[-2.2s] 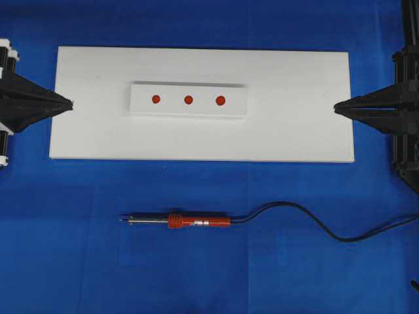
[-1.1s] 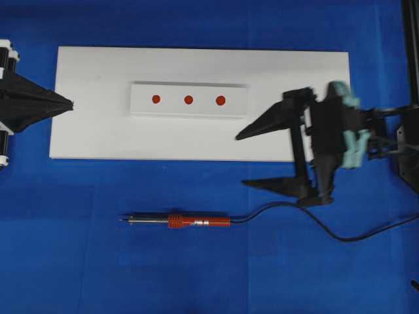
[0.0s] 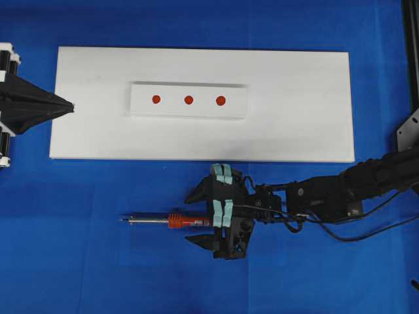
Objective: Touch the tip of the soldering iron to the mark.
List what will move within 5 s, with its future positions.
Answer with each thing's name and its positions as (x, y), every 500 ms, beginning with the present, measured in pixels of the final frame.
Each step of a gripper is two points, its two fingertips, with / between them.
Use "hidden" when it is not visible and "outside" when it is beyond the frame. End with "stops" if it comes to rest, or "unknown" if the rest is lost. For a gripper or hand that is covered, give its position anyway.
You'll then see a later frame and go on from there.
red-handled soldering iron: (175, 221) (175, 220) (179, 211) (182, 202) (188, 163) (195, 87) (204, 82) (213, 85) (214, 84) (214, 84) (211, 91)
robot's right gripper: (185, 241)/(189, 202) (187, 226)/(187, 220) (185, 224)/(186, 219) (198, 212)/(198, 206) (200, 168)/(200, 162) (207, 90)/(207, 84) (220, 87)/(221, 82) (228, 88)/(229, 82) (229, 88)/(230, 82) (229, 87)/(229, 82) (225, 93)/(225, 87)

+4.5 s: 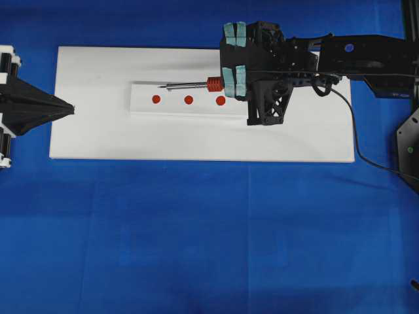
red-handled soldering iron: (214, 84) (210, 91) (207, 96) (207, 96) (207, 97) (206, 97) (206, 97) (206, 92) (209, 78) (228, 76) (254, 79)
robot's right gripper: (229, 87)/(230, 82) (225, 93)/(225, 87) (221, 98)/(221, 93) (222, 100)/(222, 95) (222, 100)/(223, 95) (222, 100)/(222, 95) (222, 99)/(222, 94) (222, 96)/(223, 90) (225, 77)/(226, 71) (245, 82)/(246, 76) (270, 82)/(271, 76)

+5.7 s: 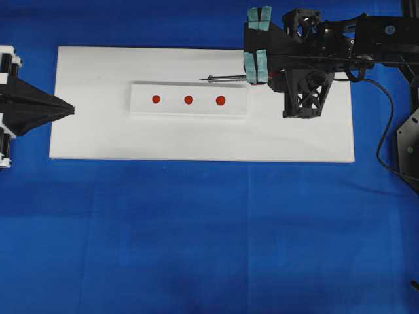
red-handled soldering iron: (257, 78) (254, 79) (251, 80) (238, 96) (236, 98) (235, 99) (235, 99) (235, 99) (238, 90) (245, 72) (265, 67)
robot's right gripper: (269, 82)/(270, 76) (268, 81)/(269, 75) (262, 85)/(263, 79) (251, 100)/(251, 95) (248, 103)/(249, 97) (249, 102)/(249, 97) (249, 102)/(249, 97) (249, 102)/(249, 97) (252, 95)/(253, 90) (263, 71)/(264, 65) (264, 71)/(264, 65)

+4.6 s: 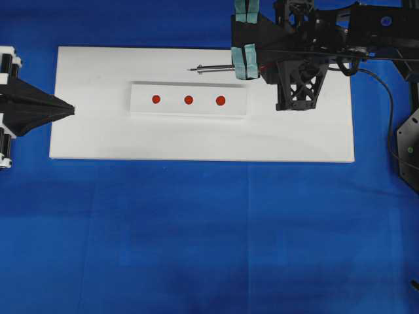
red-handled soldering iron: (247, 67) (271, 67) (294, 67) (305, 67) (308, 67) (307, 68) (296, 78) (277, 91) (268, 99) stops
robot's right gripper: (263, 71)/(264, 65) (265, 71)/(266, 65) (307, 73)/(308, 67) (320, 74)/(322, 68) (320, 74)/(322, 68) (320, 74)/(321, 68) (307, 85)/(309, 80) (287, 96)/(288, 91) (284, 105)/(285, 99) stops

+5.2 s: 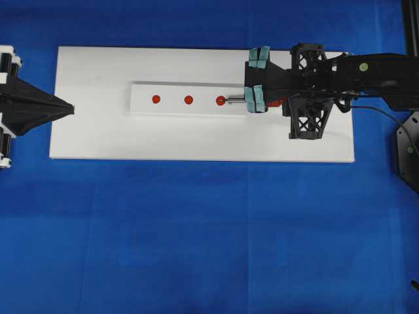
red-handled soldering iron: (266, 100) (266, 100) (266, 100) (273, 88) (281, 74) (280, 108) (277, 156) (249, 183) (209, 195) (187, 197) (183, 211)
robot's right gripper: (283, 105)/(284, 100) (283, 105)/(284, 100) (283, 105)/(284, 100) (287, 100)/(288, 95) (299, 77)/(300, 71) (297, 82)/(298, 76) (291, 142)/(292, 136) (288, 184)/(289, 178) (222, 201)/(222, 195) (201, 202)/(201, 196) (199, 215)/(200, 210)

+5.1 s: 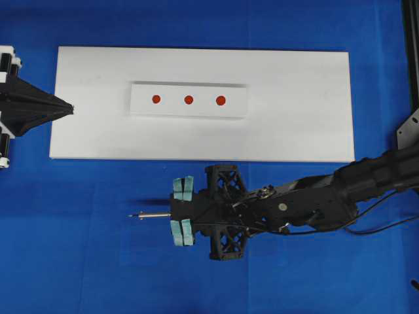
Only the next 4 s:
robot's right gripper: (197, 218)/(197, 213) (190, 222)/(190, 216) (189, 232)/(192, 206) (189, 236)/(193, 197) (195, 237)/(200, 194) (189, 180)/(196, 138) (197, 127)/(207, 86) (254, 116)/(265, 71) (329, 114)/(339, 69)

